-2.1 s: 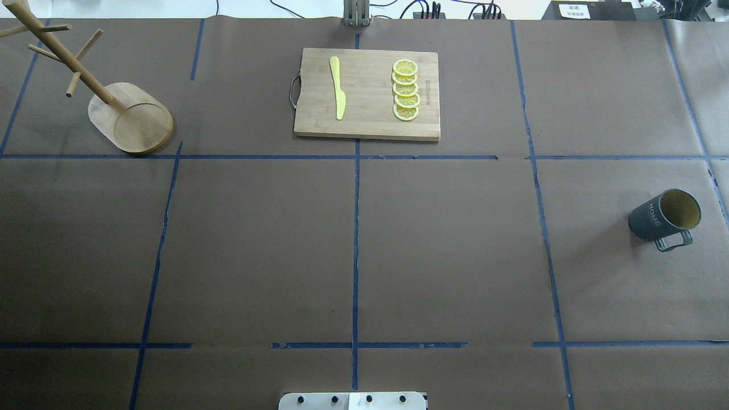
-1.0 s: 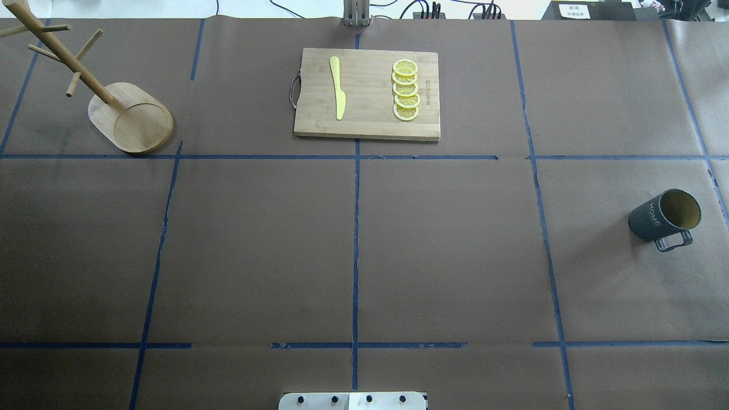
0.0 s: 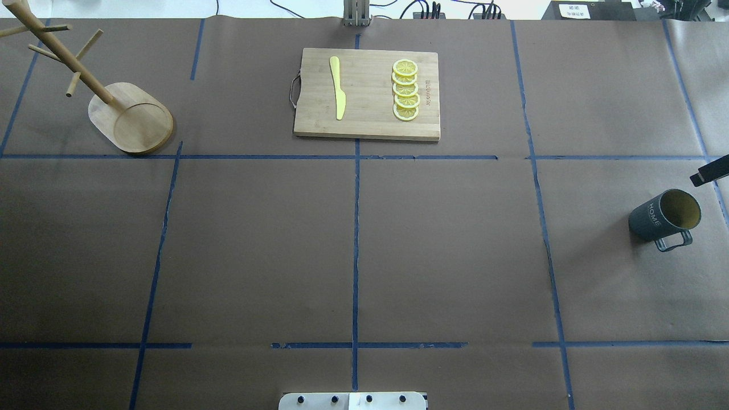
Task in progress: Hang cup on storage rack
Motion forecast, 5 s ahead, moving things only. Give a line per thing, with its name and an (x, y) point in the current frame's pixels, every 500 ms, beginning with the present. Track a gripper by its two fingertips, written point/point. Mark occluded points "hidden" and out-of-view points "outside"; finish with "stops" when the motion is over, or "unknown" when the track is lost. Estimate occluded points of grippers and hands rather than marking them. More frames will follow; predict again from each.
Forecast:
dark teal mug: (664, 218) (664, 218) (664, 218) (664, 218) (659, 212) (653, 205) (610, 181) (474, 174) (392, 198) (357, 211) (351, 218)
robot's right gripper: (691, 188)/outside (679, 203)/(716, 189) (665, 208)/(699, 195) (666, 207)/(679, 202) (672, 204)/(674, 204) (660, 196)/(661, 196) (592, 168)/(594, 168) (487, 181)/(490, 182) (406, 209)/(408, 209) (371, 223)/(373, 223) (364, 229)/(376, 233)

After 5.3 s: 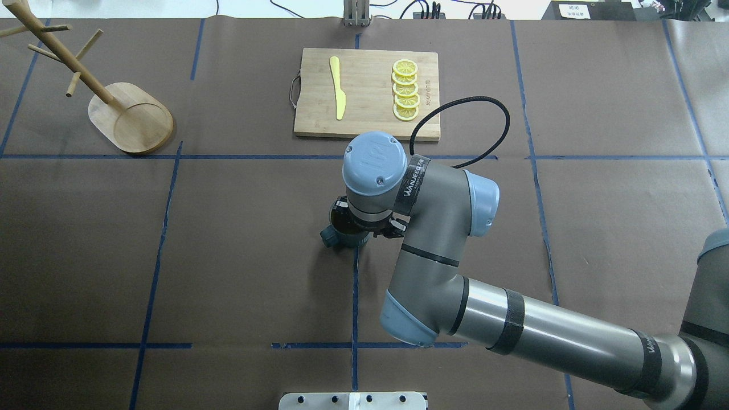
robot's left gripper: outside outside outside outside outside outside (4, 136)/(31, 159) (131, 160)/(155, 186) (219, 185)/(244, 216) (282, 226)/(310, 258) (303, 241)/(330, 273)
robot's right gripper: (356, 222)/(383, 232) (369, 180)/(415, 195) (481, 127)/(531, 134) (644, 121)/(692, 116) outside outside outside outside stops

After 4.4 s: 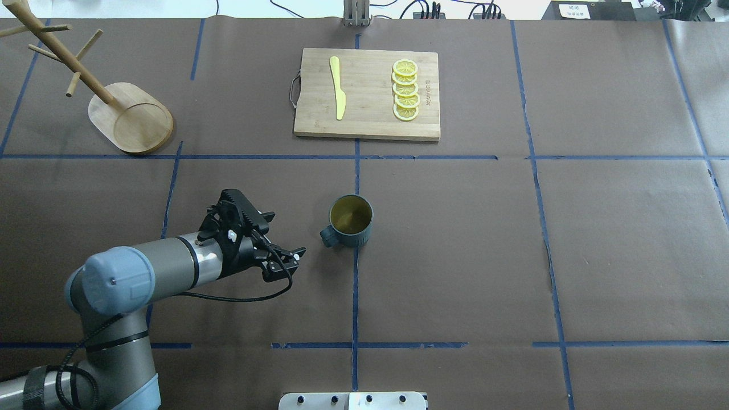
dark teal mug: (349, 221) (349, 221) (349, 221) (349, 221) (350, 219) (353, 217) (356, 215) (344, 186) (324, 141) (283, 99) (234, 59)
robot's left gripper: (276, 221)/(303, 253) (301, 241)/(328, 274) (318, 235)/(346, 266) (321, 231)/(347, 260) (322, 223)/(346, 248) (325, 227)/(344, 247) (336, 236)/(343, 242) (338, 220)/(346, 224) (330, 180)/(337, 177) (280, 105)/(284, 96) (239, 44)/(238, 31)

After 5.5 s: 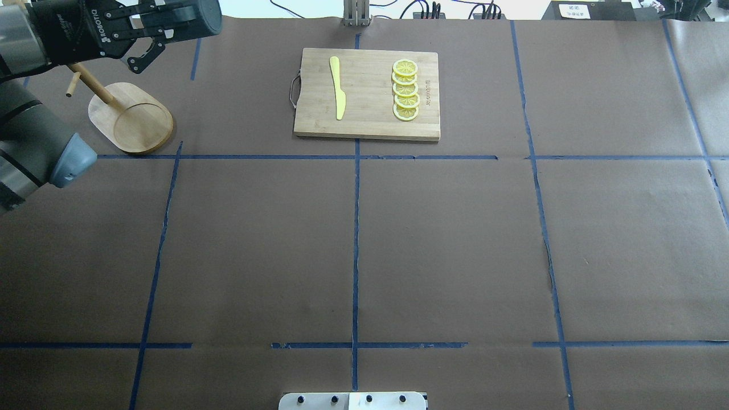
dark teal mug: (182, 16) (148, 20) (116, 23) (93, 26) (84, 38) (70, 40) (68, 37) stops
robot's left gripper: (190, 25)/(186, 11) (139, 36)/(134, 23) (104, 39)/(97, 26) (94, 44)/(88, 32) (87, 53)/(81, 41) (74, 53)/(68, 42) (66, 51)/(60, 40) (69, 68)/(45, 25) (68, 69)/(39, 17) (57, 69)/(24, 12) (36, 91)/(28, 44)

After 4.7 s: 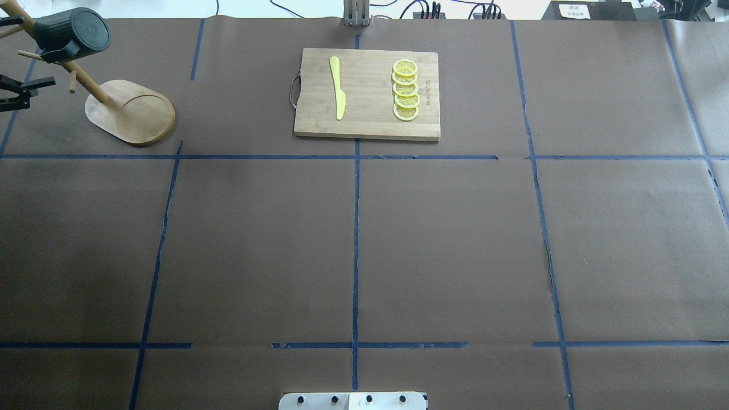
robot's left gripper: (55, 79)/(28, 24) (20, 87)/(22, 49) (1, 71)/(14, 52) outside/(13, 51) outside outside outside outside outside outside outside

